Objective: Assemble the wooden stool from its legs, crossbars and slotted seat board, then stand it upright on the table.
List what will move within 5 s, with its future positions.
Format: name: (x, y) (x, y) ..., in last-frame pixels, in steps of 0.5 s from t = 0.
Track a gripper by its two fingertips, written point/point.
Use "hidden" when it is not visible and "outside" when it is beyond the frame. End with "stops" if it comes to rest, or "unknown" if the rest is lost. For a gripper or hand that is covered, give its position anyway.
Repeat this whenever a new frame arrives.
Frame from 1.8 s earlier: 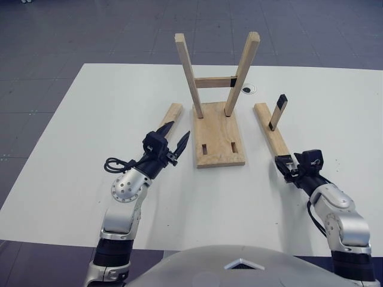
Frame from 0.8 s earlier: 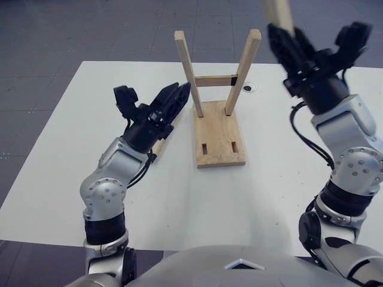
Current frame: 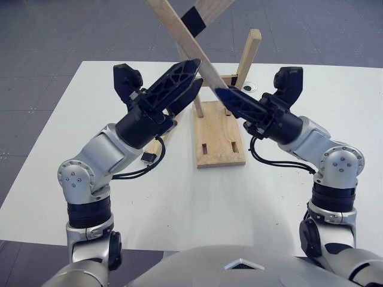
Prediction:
wooden seat board with two legs and crossbar: (218, 110) (218, 110) (218, 110) (218, 110) (218, 110) (218, 110) (221, 112) (224, 115) stops
wooden leg with attached crossbar: (186, 29) (178, 44) (176, 51) (161, 54) (191, 102) (196, 106) (193, 105) (206, 120) (210, 124) (213, 129) (215, 136)
left gripper: (203, 79)/(201, 60) (200, 70)/(196, 58) (196, 71)/(194, 63) (169, 67)/(181, 74) (193, 108)/(202, 120) (195, 114)/(206, 126) (192, 111)/(203, 124) (204, 128)/(215, 141) (207, 131)/(217, 144) (210, 134)/(218, 148) (214, 137)/(219, 154)
right gripper: (215, 90)/(229, 86) (209, 106)/(221, 99) (208, 115)/(219, 106) (232, 146)/(239, 137) (224, 149)/(235, 133) (238, 150)/(247, 131) (236, 152)/(233, 132) (243, 157)/(236, 136) (243, 157)/(237, 136) (243, 157)/(239, 136) (243, 158)/(244, 138)

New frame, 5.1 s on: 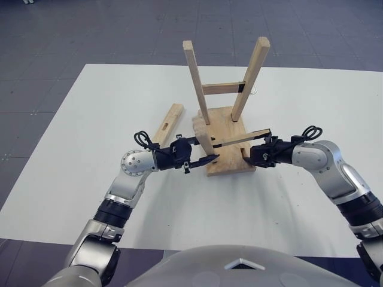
wooden seat board with two legs and crossbar: (226, 116) (213, 115) (209, 112) (211, 109) (211, 109) (211, 109) (212, 108) stops
wooden leg with attached crossbar: (215, 138) (189, 131) (179, 124) (181, 118) stops
slotted wooden leg with black tip: (163, 132) (163, 132) (163, 132) (163, 132) (163, 132) (163, 132) (163, 131) (164, 131) (148, 96) (120, 37) (143, 4)
left gripper: (215, 138)/(220, 155) (171, 116)/(186, 138) (110, 43)/(135, 59) (123, 0)/(151, 0) (177, 0)/(186, 0) (180, 44)/(188, 44) (164, 88)/(175, 91) (149, 131)/(162, 138) (134, 110)/(148, 115) (119, 44)/(132, 44) (133, 20)/(148, 20)
right gripper: (243, 158)/(245, 138) (221, 156)/(229, 137) (210, 150)/(223, 133) (211, 145)/(224, 128) (212, 145)/(226, 127) (215, 145)/(229, 128) (229, 142)/(244, 125) (242, 138)/(259, 123) (248, 112)/(263, 102) (249, 72)/(260, 69) (256, 45)/(256, 50)

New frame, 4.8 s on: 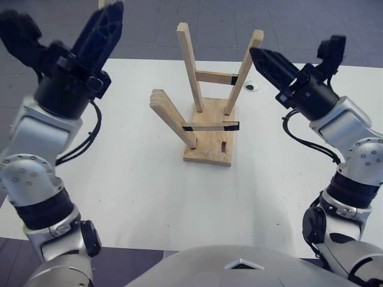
slotted wooden leg with black tip: (104, 2) (201, 7) (261, 12) (266, 17) (277, 32) (279, 49) (333, 65) (279, 98) (254, 113) (248, 118) (247, 120)
left gripper: (110, 5)/(123, 2) (167, 44)/(186, 49) (201, 71)/(224, 80) (202, 80)/(224, 88) (197, 85)/(217, 100) (150, 28)/(154, 47) (168, 145)/(183, 157) (177, 142)/(192, 154) (175, 141)/(189, 152) (173, 141)/(187, 153) (156, 105)/(175, 119)
right gripper: (250, 48)/(259, 50) (265, 40)/(252, 50) (268, 27)/(243, 41) (250, 7)/(230, 16) (242, 41)/(230, 40) (242, 66)/(235, 62) (304, 77)/(307, 69) (251, 118)/(256, 107) (227, 136)/(234, 123) (224, 143)/(233, 124) (224, 145)/(234, 125)

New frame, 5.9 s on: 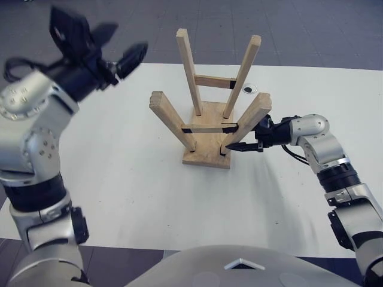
wooden seat board with two legs and crossbar: (211, 109) (209, 109) (206, 109) (207, 108) (207, 107) (210, 106) (214, 103) (217, 101) (220, 100) (222, 99) (226, 98)
wooden leg with attached crossbar: (181, 122) (177, 120) (172, 118) (172, 118) (172, 117) (174, 116) (177, 114) (182, 111) (189, 110) (199, 112) (202, 109)
slotted wooden leg with black tip: (248, 122) (243, 122) (238, 121) (238, 121) (238, 121) (239, 122) (241, 122) (245, 118) (253, 114) (264, 109) (266, 109)
left gripper: (118, 24)/(147, 43) (185, 53)/(204, 55) (223, 120)/(227, 124) (192, 117)/(195, 120) (160, 114)/(164, 116) (151, 118)/(153, 120) (173, 134)/(175, 137) (171, 139)/(174, 142) (177, 143)/(179, 146) (191, 144)/(194, 147) (192, 144)/(194, 147)
right gripper: (225, 146)/(236, 126) (221, 146)/(234, 126) (217, 145)/(230, 127) (217, 145)/(230, 127) (217, 145)/(230, 127) (217, 144)/(231, 126) (219, 142)/(234, 123) (236, 141)/(248, 122) (253, 107)/(266, 93) (270, 25)/(290, 22) outside

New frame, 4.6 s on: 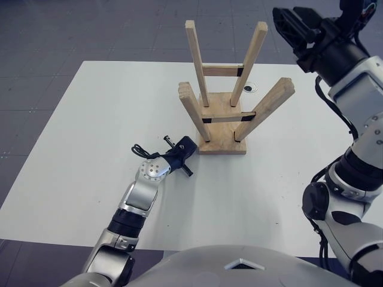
wooden seat board with two legs and crossbar: (223, 99) (227, 98) (232, 97) (237, 96) (239, 94) (240, 93) (240, 93) (217, 102) (201, 107) (201, 107) (197, 112)
wooden leg with attached crossbar: (201, 112) (202, 108) (203, 104) (203, 100) (205, 97) (206, 96) (206, 96) (216, 114) (228, 124) (230, 123) (239, 124)
slotted wooden leg with black tip: (266, 108) (266, 109) (266, 110) (266, 111) (267, 109) (267, 108) (267, 108) (266, 101) (266, 93) (266, 91) (265, 89)
left gripper: (194, 144)/(197, 147) (191, 144)/(194, 147) (188, 144)/(191, 147) (184, 143)/(187, 146) (183, 143)/(186, 146) (181, 129)/(184, 132) (189, 123)/(192, 126) (208, 147)/(210, 150) (203, 159)/(205, 162) (178, 136)/(183, 139) (161, 126)/(168, 130)
right gripper: (274, 8)/(294, 8) outside outside outside (257, 8)/(275, 10) (284, 54)/(301, 53) (277, 101)/(292, 94) (258, 110)/(270, 101) (259, 133)/(268, 124) (237, 149)/(245, 141) (222, 148)/(231, 140)

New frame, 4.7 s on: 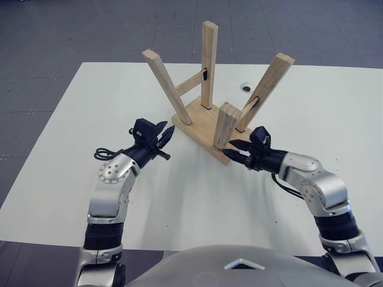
wooden seat board with two legs and crossbar: (201, 108) (195, 114) (196, 139) (190, 150) (190, 173) (191, 166) (192, 160) (189, 154) (187, 152) (189, 151) (193, 149)
wooden leg with attached crossbar: (230, 123) (244, 125) (263, 101) (252, 112) (249, 137) (234, 137) (218, 136) (218, 132) (217, 131) (220, 132) (226, 133)
slotted wooden leg with black tip: (265, 91) (265, 87) (274, 141) (270, 148) (277, 134) (252, 120) (227, 107) (228, 103) (227, 103) (231, 104) (238, 105)
left gripper: (168, 121)/(175, 125) (156, 129)/(163, 133) (172, 151)/(178, 165) (183, 157)/(187, 170) (175, 164)/(181, 175) (166, 146)/(167, 148) (157, 129)/(154, 120) (143, 111)/(143, 104) (135, 139)/(136, 136) (155, 186)/(160, 195) (166, 181)/(172, 191)
right gripper: (221, 149)/(229, 142) (223, 148)/(233, 138) (244, 165)/(250, 152) (243, 173)/(249, 160) (260, 177)/(265, 166) (266, 150)/(268, 147) (272, 122)/(271, 128) (257, 136)/(259, 140) (260, 138)/(259, 143) (260, 141)/(256, 150) (256, 149)/(251, 162)

